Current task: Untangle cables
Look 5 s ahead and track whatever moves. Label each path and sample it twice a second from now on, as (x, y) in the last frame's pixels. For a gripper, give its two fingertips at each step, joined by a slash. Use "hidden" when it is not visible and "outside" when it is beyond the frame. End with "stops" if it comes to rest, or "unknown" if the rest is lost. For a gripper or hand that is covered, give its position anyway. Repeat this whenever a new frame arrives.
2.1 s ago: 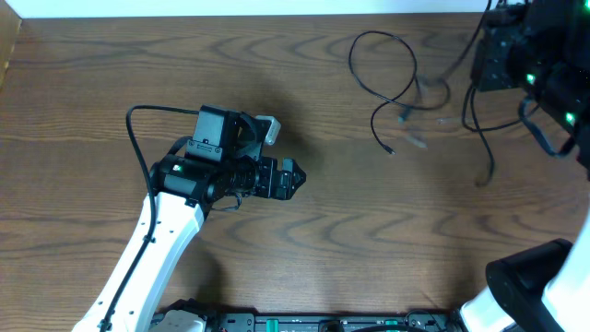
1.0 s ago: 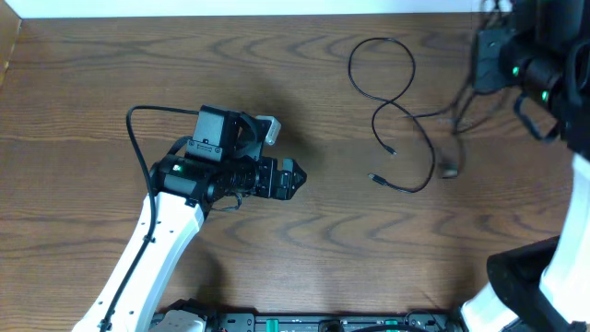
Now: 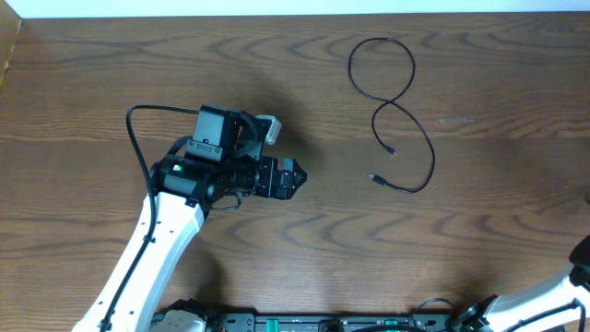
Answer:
long looped black cable: hidden (581, 148) hidden hidden hidden hidden hidden hidden (586, 125) stops
robot's left gripper: (268, 170)/(305, 177) (268, 168)/(305, 176) (272, 170)/(309, 179) (288, 170)/(324, 184) (288, 170)/(324, 184) (288, 170)/(324, 184) (287, 173)/(323, 187) (287, 174)/(323, 187) (285, 177)/(322, 190) (277, 156)/(316, 168) (239, 140)/(285, 148)
robot's right gripper: outside outside outside outside outside outside outside (569, 116)/outside (574, 114)/outside outside (510, 35)/(568, 46)

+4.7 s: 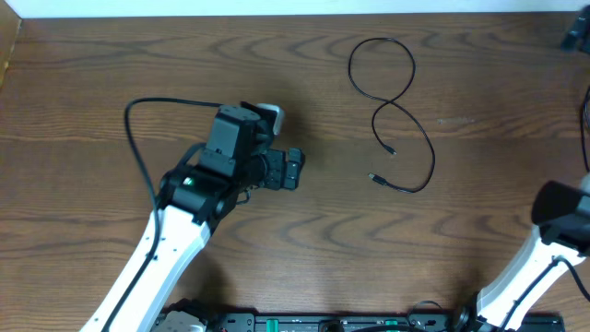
robot's left gripper: (261, 150)/(304, 160) (221, 139)/(269, 142) (203, 137)/(250, 136) (206, 129)/(253, 130) (206, 128)/(254, 131) (205, 129)/(254, 133) (205, 130)/(254, 135) (209, 132)/(257, 137) (209, 132)/(257, 137) (209, 132)/(257, 137) (211, 136)/(259, 142)
robot's right gripper: (566, 39)/outside (480, 34)/(541, 38) (502, 57)/(571, 63) (454, 112)/(509, 114) (400, 127)/(440, 124) (382, 121)/(418, 115) (375, 103)/(410, 98) (370, 106)/(405, 101) (364, 109)/(399, 103) (365, 113)/(402, 106) (383, 117)/(395, 115)

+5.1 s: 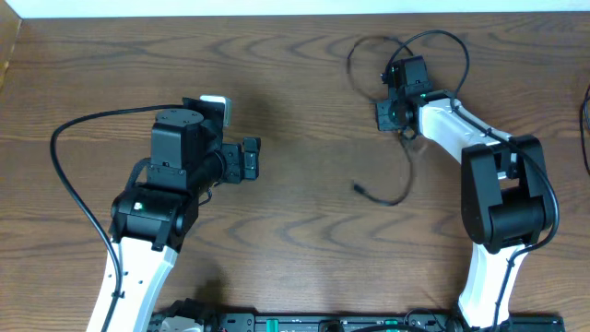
short black cable: (383, 113) (376, 112) (382, 114) (387, 114) (393, 108) (409, 99) (407, 99) (402, 100) (397, 100) (395, 101) (390, 101)
robot's right gripper: (387, 117)/(388, 117) (383, 121)/(383, 121) (391, 106)/(391, 106) (400, 112)/(400, 112) (400, 104)/(400, 104) (418, 114)/(418, 114) (409, 113)/(420, 115) (394, 116)/(402, 117) (380, 117)/(397, 118) (378, 124)/(395, 123) (386, 128)/(386, 128)

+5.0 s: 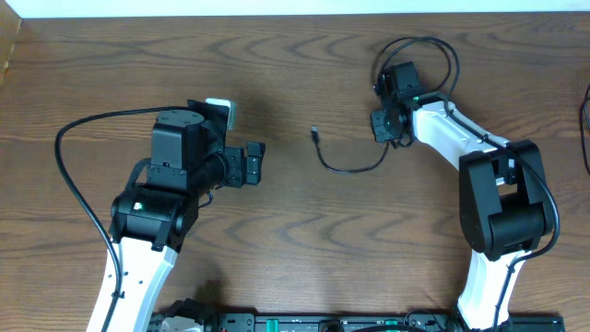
short black cable: (390, 101) (383, 101) (432, 99) (438, 109) (406, 126) (414, 131) (408, 146) (402, 156) (427, 158) (428, 124) (406, 135)
robot's right gripper: (386, 128)/(386, 128) (389, 117)/(389, 117) (463, 68)/(463, 68) (440, 82)/(440, 82) (408, 109)/(408, 109) (431, 112)/(431, 112) (374, 145)/(374, 145) (396, 142)/(396, 142) (460, 118)/(460, 118) (429, 99)/(429, 99) (399, 108)/(399, 108)

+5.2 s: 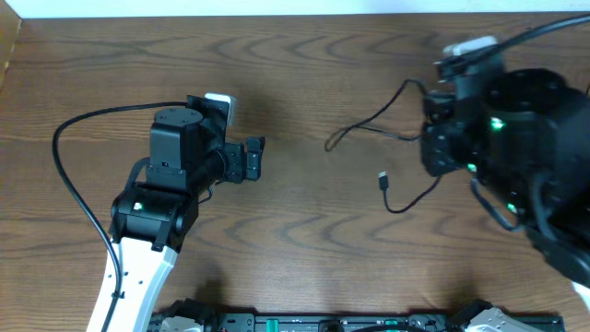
short black cable: (397, 139) (442, 144) (435, 123) (407, 110) (392, 114) (395, 121) (399, 128) (401, 132) (401, 132) (401, 132) (413, 120)
robot's right gripper: (429, 100)/(429, 100) (462, 86)/(462, 86) (440, 87)/(440, 87) (422, 96)/(422, 96) (395, 136)/(395, 136) (364, 138)/(408, 130) (384, 81)/(427, 79) (348, 113)/(383, 107) (352, 114)/(379, 108) (361, 118)/(375, 114) (358, 100)/(358, 100)

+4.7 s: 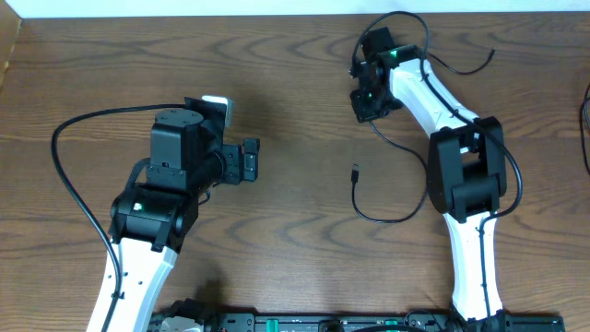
short black cable: (401, 132) (421, 111) (498, 119) (554, 136) (569, 143) (580, 162) (549, 155) (536, 151) (541, 141) (544, 136) (544, 136)
robot's left gripper: (210, 135)/(258, 143) (210, 137)/(258, 145) (210, 135)/(258, 142) (217, 136)/(263, 144) (217, 139)/(263, 148) (218, 139)/(265, 148) (221, 144)/(267, 153) (222, 147)/(267, 156) stops
robot's right gripper: (363, 115)/(363, 115) (384, 57)/(384, 57) (574, 32)/(574, 32) outside outside outside outside (573, 100)/(573, 100) outside outside (512, 78)/(556, 99)

